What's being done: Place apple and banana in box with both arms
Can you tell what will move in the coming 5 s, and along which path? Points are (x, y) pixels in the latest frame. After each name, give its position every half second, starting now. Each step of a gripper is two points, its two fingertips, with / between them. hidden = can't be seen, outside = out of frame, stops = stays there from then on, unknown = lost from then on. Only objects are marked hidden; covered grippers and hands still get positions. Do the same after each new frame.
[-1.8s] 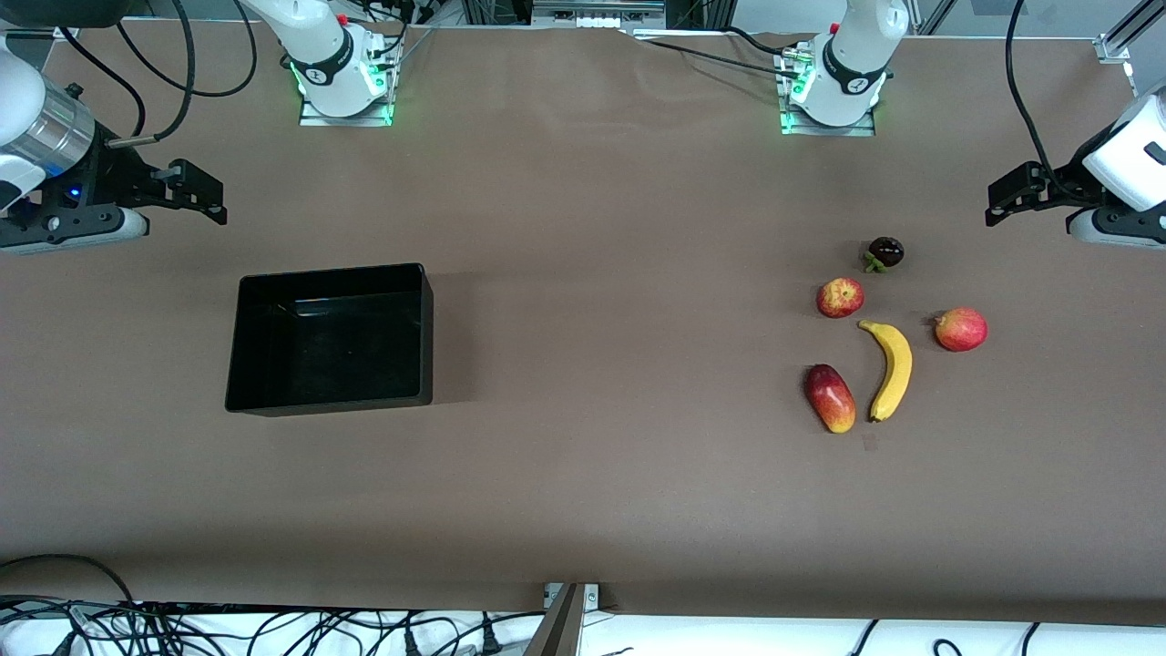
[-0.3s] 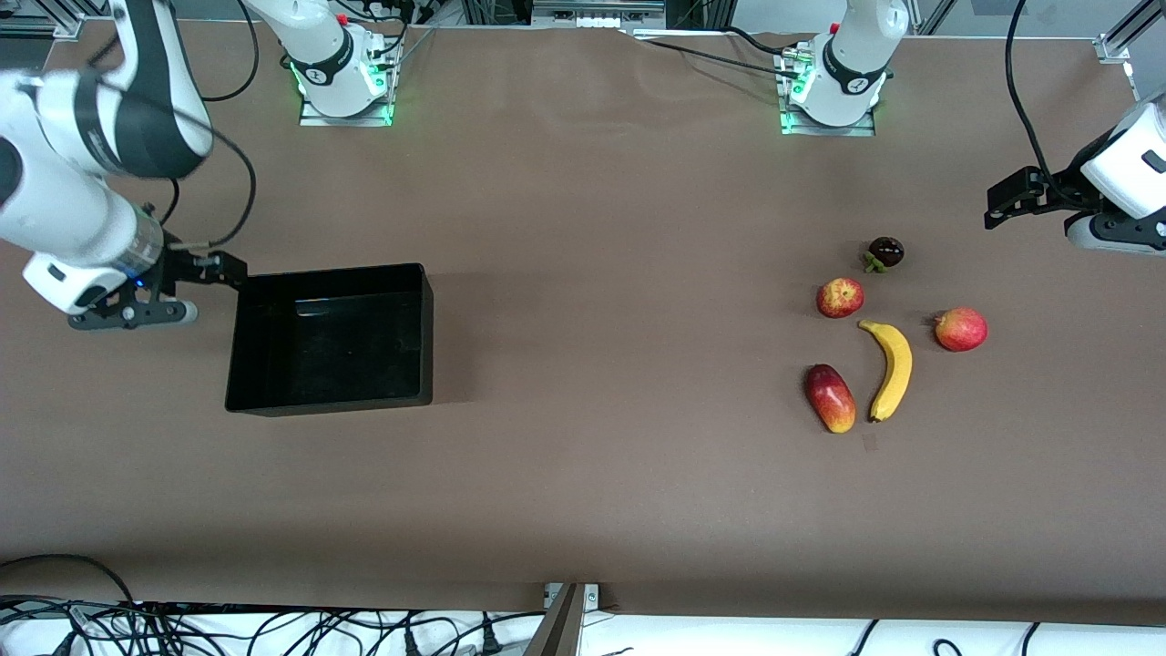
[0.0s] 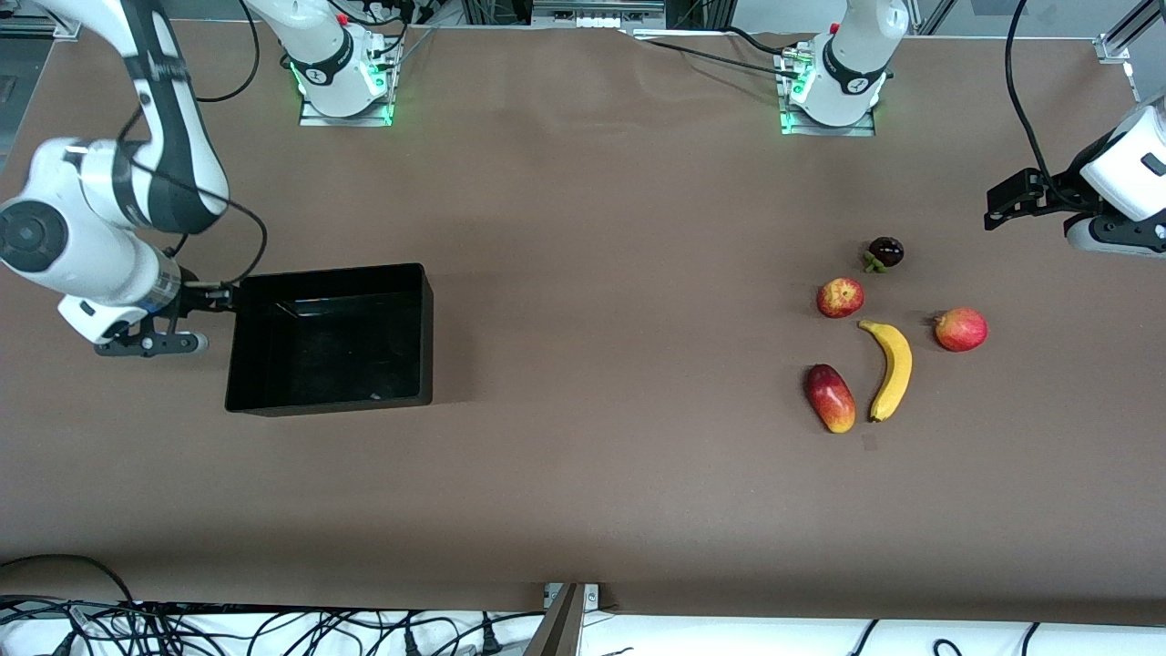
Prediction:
black box: (330, 339) (330, 339) (326, 339) (348, 354) (470, 348) (623, 321) (689, 325) (708, 318) stops
robot's left gripper: (989, 223)/(1063, 230) (991, 225)/(1065, 231) (992, 229)/(1067, 235) (993, 229)/(1067, 236) (993, 229)/(1067, 235) (993, 229)/(1068, 235) (992, 229)/(1065, 236) (983, 250)/(1054, 255) (953, 242)/(1020, 248) (897, 278)/(954, 286) (845, 297)/(895, 304)
robot's right gripper: (185, 311)/(243, 310) (210, 325)/(262, 324) (234, 322)/(257, 322) (254, 327)/(259, 327) (369, 330)/(373, 330) (532, 285)/(536, 285) (604, 290)/(608, 291) (618, 285)/(621, 285) (616, 287)/(620, 287) (604, 291)/(632, 290) (554, 304)/(608, 306)

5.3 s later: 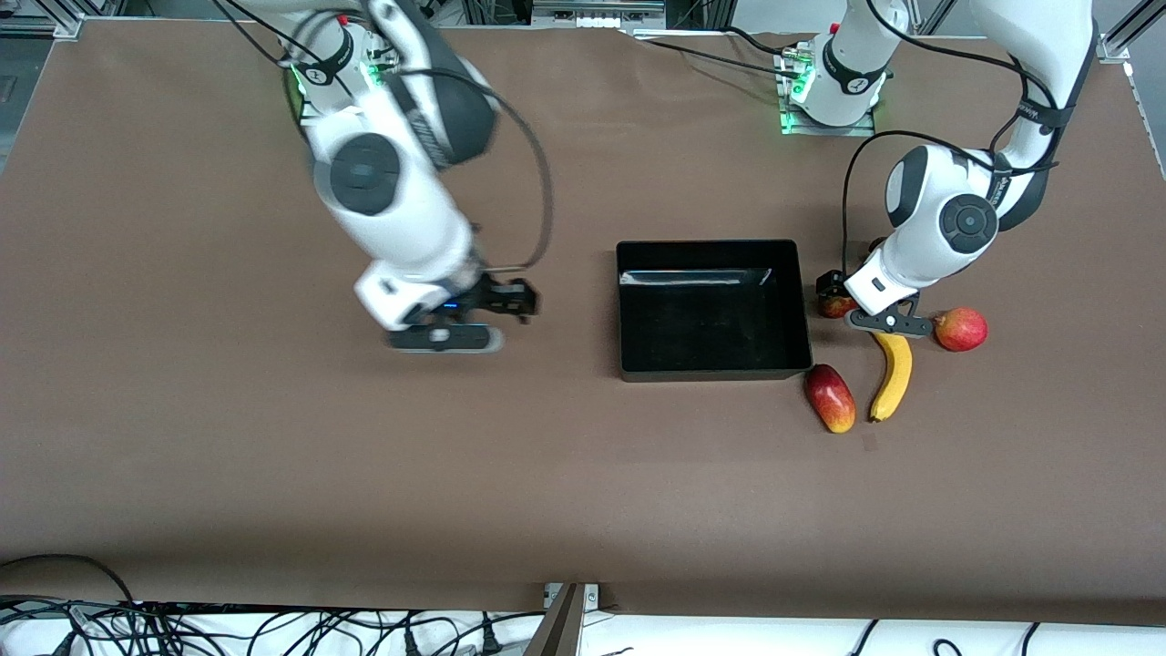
red apple: (840, 297) (840, 297) (856, 295) (806, 289) (756, 282) stops
robot's left gripper: (825, 297)/(873, 304) (823, 298)/(860, 304) (844, 296)/(879, 301) (780, 279)/(818, 278) (740, 288)/(774, 286) (733, 287)/(774, 284) (752, 287)/(806, 282) (857, 326)/(917, 331) (885, 360)/(934, 380) (887, 365)/(913, 377) (898, 367)/(914, 375)
robot's right gripper: (458, 317)/(519, 318) (302, 269)/(369, 268) (218, 215)/(284, 211) (164, 220)/(232, 214) (152, 220)/(222, 215) (137, 221)/(211, 216) (134, 226)/(208, 222) (151, 222)/(225, 221) stops

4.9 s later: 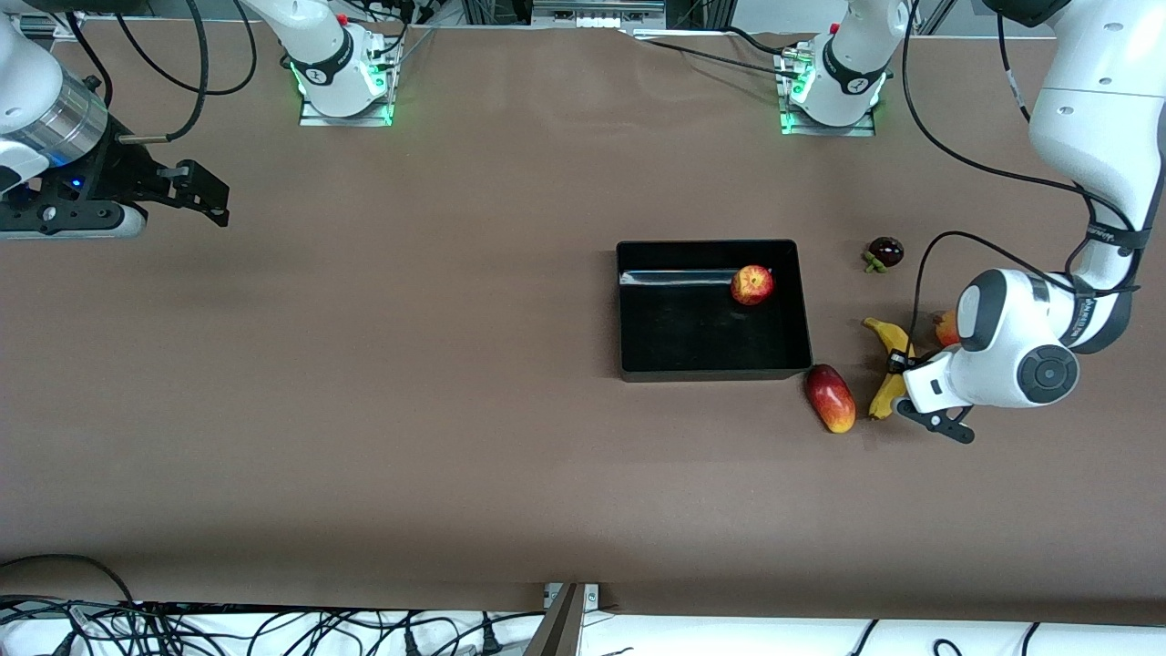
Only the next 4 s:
yellow banana: (895, 366) (826, 340) (752, 313) (692, 304) stops
robot's left gripper: (894, 368)/(910, 375) (911, 345)/(931, 351) (747, 311)/(766, 314) (686, 297)/(704, 298) (678, 303)/(701, 305) (713, 315)/(768, 312) (859, 286)/(927, 290) (965, 258)/(1037, 262) (970, 248)/(1044, 251)

